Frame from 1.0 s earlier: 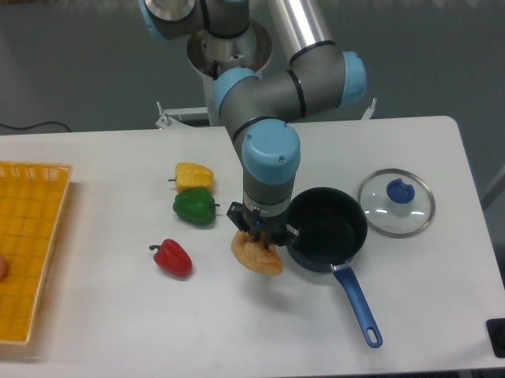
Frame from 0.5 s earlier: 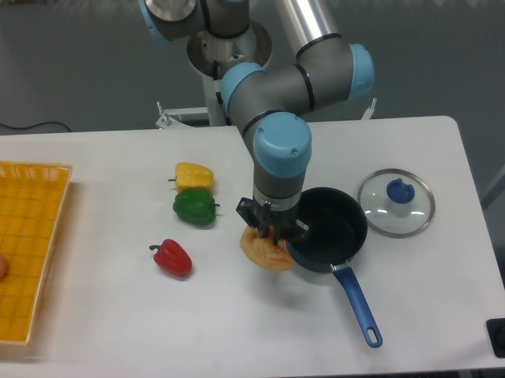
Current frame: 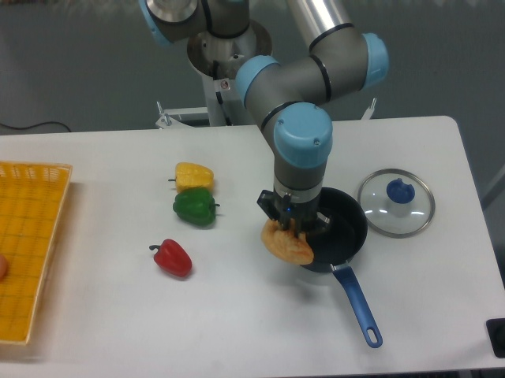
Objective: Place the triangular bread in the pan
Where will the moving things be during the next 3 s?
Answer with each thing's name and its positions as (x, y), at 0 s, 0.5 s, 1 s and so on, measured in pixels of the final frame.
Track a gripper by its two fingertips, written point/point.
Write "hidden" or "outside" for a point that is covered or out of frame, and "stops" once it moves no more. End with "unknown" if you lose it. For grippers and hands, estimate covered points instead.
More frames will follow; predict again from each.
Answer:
triangular bread: (286, 243) (304, 239) (326, 229) (335, 229) (331, 232) (328, 234) (325, 236)
gripper: (298, 234)/(286, 229) (314, 230)/(301, 225) (340, 221)/(328, 215) (346, 222)/(335, 217) (343, 226)/(331, 221) (342, 228)/(329, 223) (338, 230)/(323, 224)

